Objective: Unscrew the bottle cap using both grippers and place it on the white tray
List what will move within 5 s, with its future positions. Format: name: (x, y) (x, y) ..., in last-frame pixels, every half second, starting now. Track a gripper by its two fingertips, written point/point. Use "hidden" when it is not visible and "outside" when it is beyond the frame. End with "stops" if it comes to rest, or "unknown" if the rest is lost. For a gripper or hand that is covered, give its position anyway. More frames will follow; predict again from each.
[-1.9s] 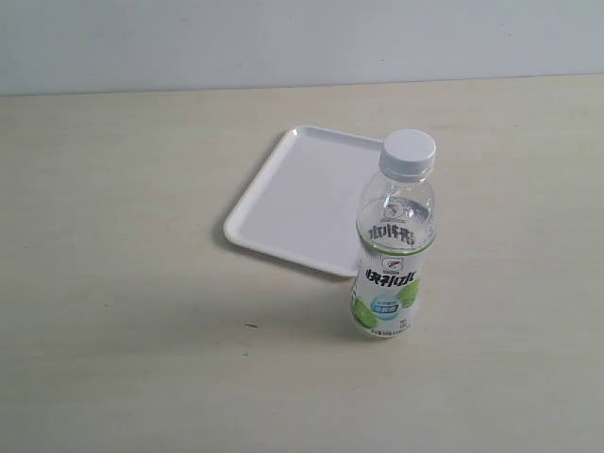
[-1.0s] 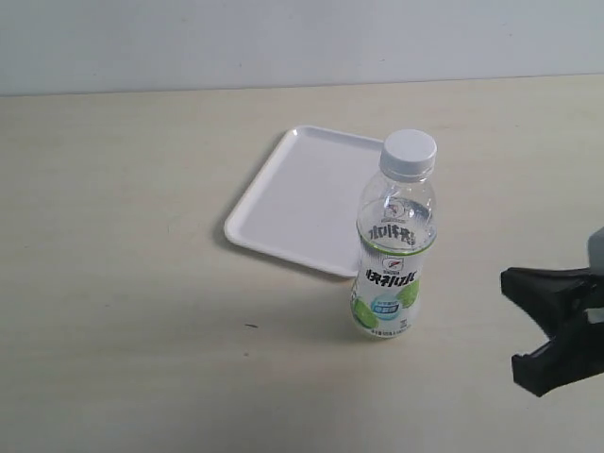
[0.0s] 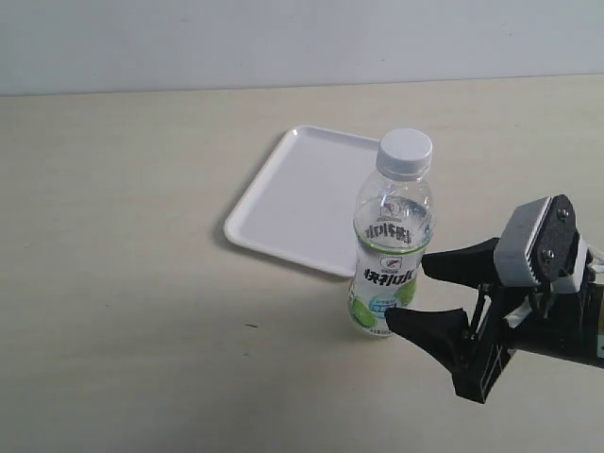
clear plastic bottle with lime label: (391, 245) (389, 244) (388, 243) (389, 243) (389, 242) (390, 242) (388, 243) (387, 243) (388, 235) (391, 230) (391, 229)
white bottle cap: (405, 151) (402, 150) (400, 149) (400, 148) (402, 147) (401, 147) (400, 149) (397, 151) (400, 141) (404, 135) (404, 134)
robot's right gripper: (387, 317)/(420, 266) (376, 298)/(409, 243) (363, 289)/(395, 234) (355, 294)/(385, 240) (358, 290)/(381, 247) (355, 294)/(382, 241) (357, 291)/(377, 247) (357, 289)/(377, 243) (356, 284)/(376, 238) (357, 283)/(377, 237) (358, 277)/(380, 232)

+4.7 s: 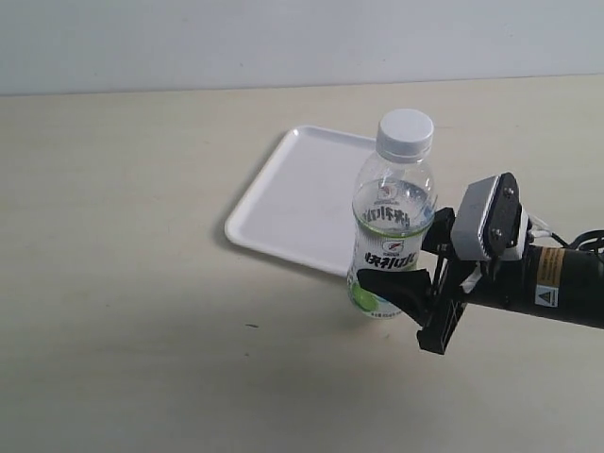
clear plastic bottle with lime label: (392, 227) (390, 230) (392, 227) (394, 225) (394, 225) (394, 228) (394, 232) (394, 231) (384, 232) (370, 233) (373, 233)
white bottle cap: (405, 132) (404, 134) (405, 132) (407, 129) (408, 129) (405, 132) (398, 144) (394, 149) (379, 155) (356, 157) (359, 158)
robot's left gripper: outside outside outside outside (68, 114)/(68, 114) (252, 56)/(254, 71) (329, 73)/(333, 125) (334, 96)/(349, 160) (367, 128)/(385, 205) (334, 137)/(344, 214) (333, 114)/(334, 194)

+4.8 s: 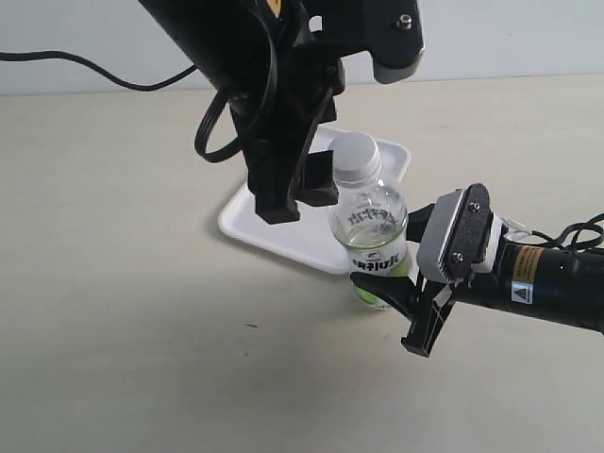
clear plastic bottle with lime label: (371, 233) (377, 232) (383, 230) stops
white bottle cap: (355, 158) (366, 159) (378, 160) (385, 161) stops
robot's left gripper: (326, 123)/(327, 202) (345, 95)/(348, 176) (382, 102)/(380, 190) (369, 118)/(365, 204) (371, 114)/(368, 201) (381, 98)/(385, 185) (371, 117)/(375, 192) (374, 115)/(379, 191) (374, 136)/(376, 210) (382, 115)/(386, 191) (389, 116)/(395, 193)

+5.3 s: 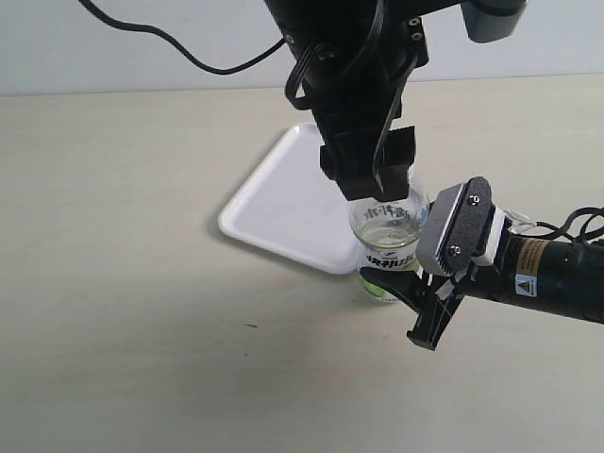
robot's left gripper: (391, 117)/(397, 193) (392, 120)/(398, 196) (391, 131)/(397, 205) (391, 142)/(395, 191) (387, 142)/(398, 189) (384, 143)/(400, 188) (387, 142)/(398, 189) (390, 136)/(397, 194) (392, 133)/(397, 188) (392, 137)/(396, 185) (382, 140)/(407, 181)

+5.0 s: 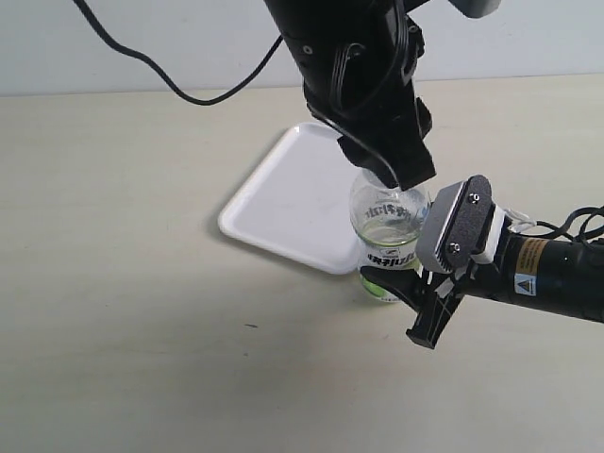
white bottle cap: (389, 158) (388, 159) (392, 160) (394, 157) (394, 157) (394, 157) (394, 157) (395, 157) (395, 157) (403, 161) (407, 158)
robot's left gripper: (382, 140)/(407, 181) (372, 147)/(413, 177) (378, 147)/(422, 176) (379, 132)/(427, 172) (378, 66)/(407, 124) (388, 105)/(375, 172) (397, 116)/(383, 182) (396, 123)/(383, 188) (396, 131)/(386, 181) (399, 137)/(404, 186) (392, 136)/(425, 172)

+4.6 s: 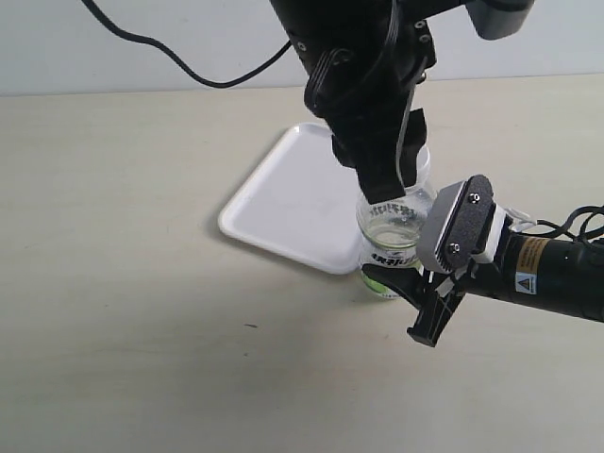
white bottle cap: (404, 161) (408, 157) (408, 154) (406, 153) (404, 154) (403, 154) (403, 155) (402, 157) (404, 156) (403, 148) (398, 138)
robot's left gripper: (396, 138)/(406, 185) (390, 136)/(426, 170) (410, 140)/(422, 149) (399, 107)/(443, 152) (402, 77)/(387, 145) (403, 114)/(384, 177) (411, 124)/(393, 187) (411, 138)/(396, 189) (406, 134)/(413, 183) (392, 139)/(435, 169) (381, 133)/(424, 160)

